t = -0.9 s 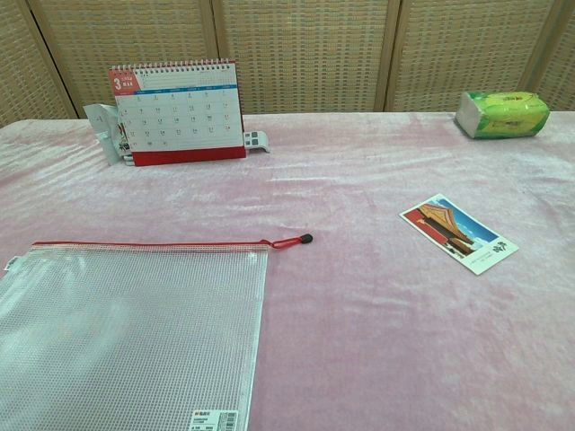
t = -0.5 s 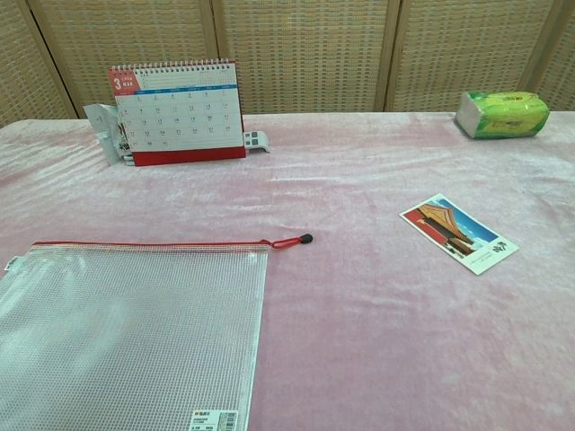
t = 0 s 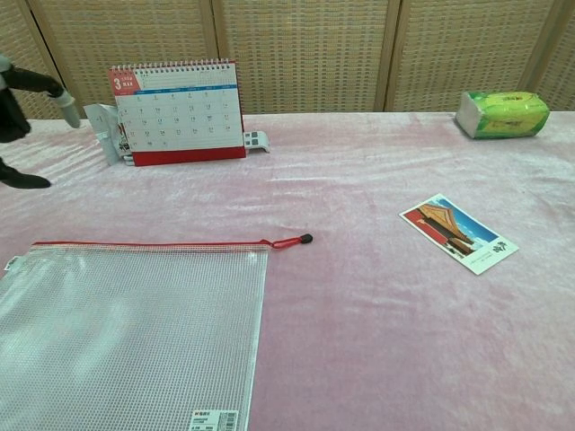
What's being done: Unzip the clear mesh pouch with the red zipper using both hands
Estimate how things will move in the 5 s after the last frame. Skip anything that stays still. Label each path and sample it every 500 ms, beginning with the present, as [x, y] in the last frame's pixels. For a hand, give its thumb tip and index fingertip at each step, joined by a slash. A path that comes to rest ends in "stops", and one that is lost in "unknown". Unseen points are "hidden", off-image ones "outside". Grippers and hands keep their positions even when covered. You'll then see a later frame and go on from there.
clear mesh pouch with red zipper: [126, 334] [126, 334] [126, 334] [126, 334] [126, 334] [126, 334] [138, 329] [168, 306] [201, 282] [221, 269] [233, 267]
left robot hand: [49, 184]/[76, 126] [212, 203]/[229, 167] [269, 222]/[276, 202] [281, 239]/[288, 222] [288, 249]/[292, 236] [286, 245]/[287, 237] [289, 212]/[289, 206] [297, 153]/[295, 146] [314, 113]/[312, 106] [328, 96]/[325, 89] [343, 97]/[338, 90]
right robot hand: outside outside outside outside outside outside outside outside [458, 215]/[424, 180] [407, 195]/[384, 168] [345, 168]/[338, 151]

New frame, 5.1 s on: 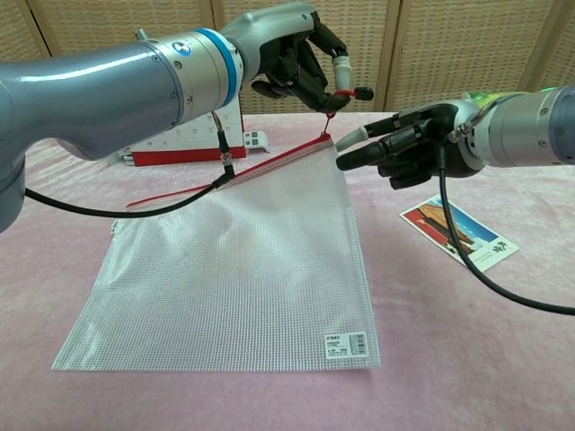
clear mesh pouch with red zipper: [235, 268] [248, 265] [260, 262] [259, 259] [266, 244] [277, 230] [295, 194] [307, 171] [312, 165] [300, 185] [262, 237]
left robot hand: [348, 99]/[343, 92] [362, 93]/[357, 86] [367, 95]/[361, 88] [353, 87]/[348, 81] [317, 93]/[313, 86] [289, 99]/[284, 91] [224, 95]/[219, 87] [164, 93]/[160, 84] [134, 95]/[129, 86] [129, 100]/[125, 75] [102, 113]/[104, 31]
right robot hand: [338, 163]/[335, 148] [323, 156]/[334, 140] [332, 150]/[341, 140] [332, 147]/[341, 138] [331, 124]/[341, 116] [338, 101]/[348, 95] [368, 70]/[379, 64] [394, 52]/[405, 47] [408, 51]/[419, 46] [417, 64]/[428, 51] [458, 89]/[460, 36]

